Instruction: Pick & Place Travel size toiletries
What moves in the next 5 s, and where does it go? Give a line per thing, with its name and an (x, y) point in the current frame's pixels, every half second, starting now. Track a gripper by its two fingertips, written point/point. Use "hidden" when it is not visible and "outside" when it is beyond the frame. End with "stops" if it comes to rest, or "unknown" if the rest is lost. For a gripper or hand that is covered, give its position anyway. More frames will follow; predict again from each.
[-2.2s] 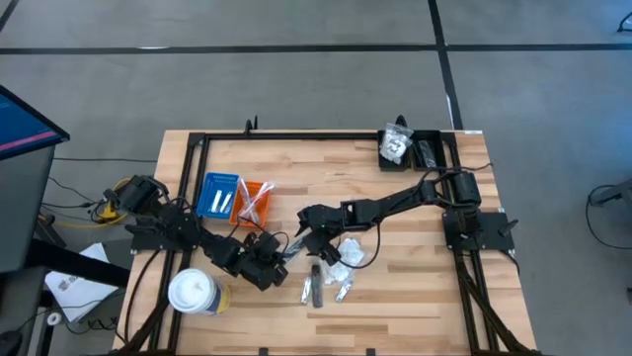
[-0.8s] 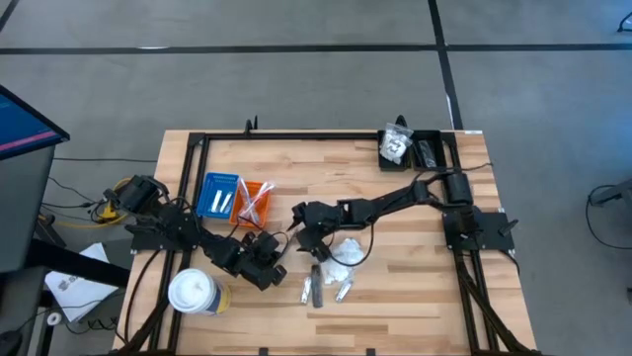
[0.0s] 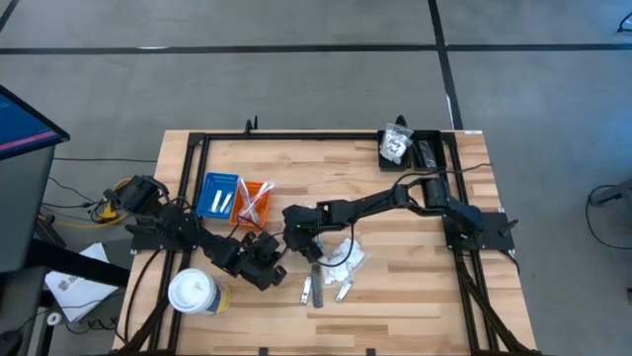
dark nail file: (289, 245) (289, 245) (291, 245) (292, 244) (294, 237) (296, 228) (316, 206) (347, 176) (381, 151) (417, 149) (420, 153)
robot's right gripper: (294, 251)/(285, 236) (293, 250)/(288, 241) (293, 247)/(291, 244) (295, 243)/(294, 242) (296, 241)/(296, 240) (301, 229)/(300, 228) (315, 210)/(315, 210) (345, 191)/(345, 191) (387, 144)/(388, 143) (424, 137)/(424, 136) (426, 141)/(426, 140)

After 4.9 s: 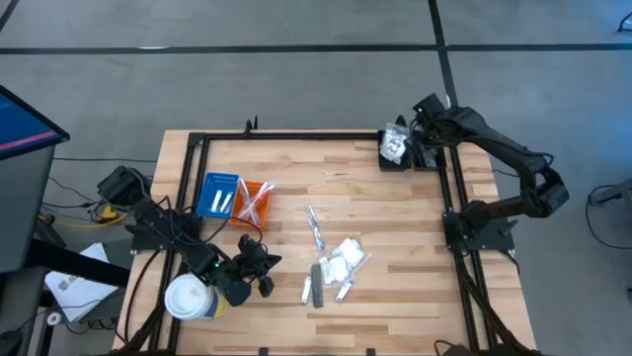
clear packet of white toiletries: (334, 270) (334, 270) (334, 270) (334, 270) (334, 270) (334, 270) (334, 270) (334, 270) (334, 269) (332, 266) (323, 253)
slim tool in clear sleeve: (316, 228) (316, 228) (316, 228) (316, 228) (316, 228) (316, 228) (316, 228) (316, 228) (315, 228) (314, 225) (310, 213)
robot's left gripper: (281, 258)/(281, 258) (281, 259)/(281, 259) (281, 259)/(281, 259) (282, 259)/(282, 259) (282, 259)/(282, 259) (282, 259)/(282, 260) (288, 271)/(288, 271) (313, 282)/(313, 282) (325, 265)/(325, 265) (327, 268)/(327, 268) (317, 250)/(317, 250)
robot's right gripper: (427, 140)/(427, 140) (426, 145)/(427, 145) (432, 152)/(435, 150) (421, 148)/(431, 141) (394, 166)/(401, 156) (372, 183)/(377, 173) (359, 199)/(362, 188) (354, 213)/(356, 204) (359, 216)/(360, 208) (347, 213)/(348, 205) (348, 214)/(349, 206)

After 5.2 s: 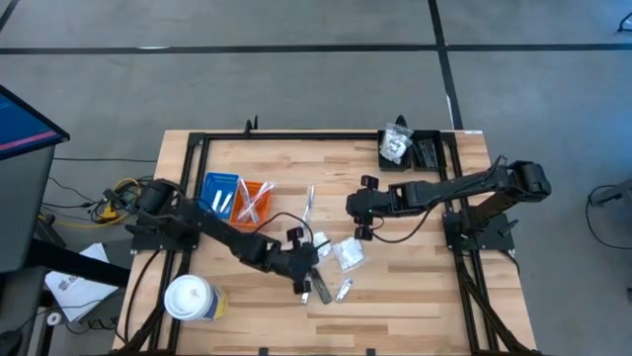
clear packet of white toiletries: (320, 247) (320, 247) (320, 248) (325, 244) (329, 236) (310, 226) (311, 232) (314, 235) (317, 230) (319, 225) (328, 208)
robot's left gripper: (318, 259)/(318, 259) (320, 254)/(321, 269) (316, 253)/(317, 260) (319, 257)/(319, 257) (323, 227)/(323, 227) (304, 229)/(304, 229) (302, 244)/(302, 244) (308, 237)/(308, 237) (311, 231)/(311, 231) stops
robot's right gripper: (348, 212)/(349, 205) (348, 212)/(349, 204) (348, 213)/(349, 205) (344, 219)/(344, 211) (340, 218)/(339, 209) (327, 230)/(324, 221) (323, 231)/(320, 223) (323, 231)/(320, 218) (327, 237)/(321, 219) (325, 230)/(321, 215) (324, 224)/(324, 222)

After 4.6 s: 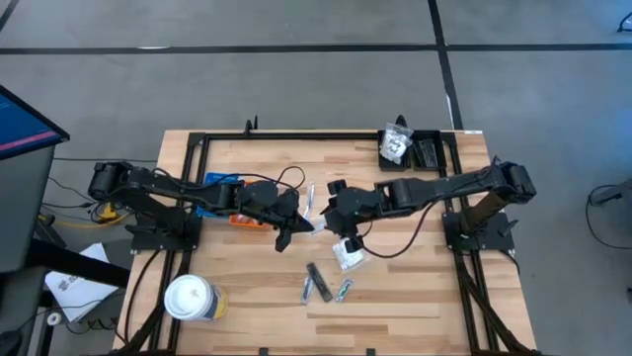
clear packet of white toiletries: (320, 224) (331, 204) (341, 183) (361, 159) (383, 145) (388, 148) (391, 148) stops
robot's right gripper: (325, 227)/(322, 215) (324, 223)/(324, 222) (333, 196)/(333, 196) (368, 152)/(368, 152) (386, 141)/(386, 141) (398, 142)/(398, 142) (402, 145)/(402, 145) (398, 156)/(398, 156) (401, 146)/(401, 146) (396, 148)/(399, 145) (396, 158)/(400, 152)

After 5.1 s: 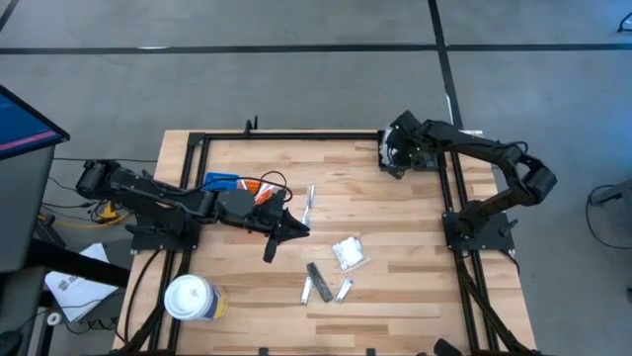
robot's right gripper: (395, 160)/(398, 157) (399, 152)/(400, 151) (393, 158)/(393, 158) (401, 162)/(401, 162) (399, 165)/(399, 165) (400, 160)/(400, 160) (398, 154)/(398, 154) (402, 148)/(402, 148) (399, 154)/(399, 154) (398, 150)/(398, 150) (374, 162)/(374, 162)

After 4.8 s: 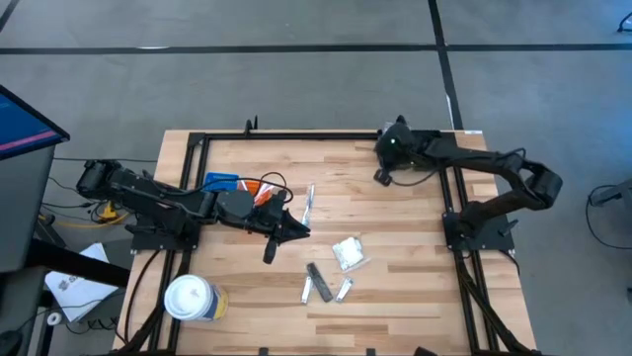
slim tool in clear sleeve: (308, 208) (308, 208) (308, 208) (308, 208) (308, 208) (308, 208) (308, 208) (308, 208) (307, 209) (293, 208) (289, 204)
robot's left gripper: (311, 232)/(310, 235) (311, 231)/(310, 235) (310, 233)/(310, 236) (310, 235)/(309, 239) (310, 234)/(310, 238) (310, 236)/(309, 240) (310, 236)/(309, 240) (310, 236)/(309, 240) (310, 236)/(309, 239) (310, 236)/(309, 239) (293, 214)/(293, 214)
robot's right gripper: (378, 158)/(378, 158) (360, 179)/(360, 179) (338, 209)/(338, 209) (330, 206)/(330, 199) (317, 201)/(316, 193) (316, 201)/(315, 198) (311, 203)/(308, 198) (312, 204)/(307, 195) (311, 207)/(306, 199) (311, 206)/(307, 198) (319, 207)/(319, 206)

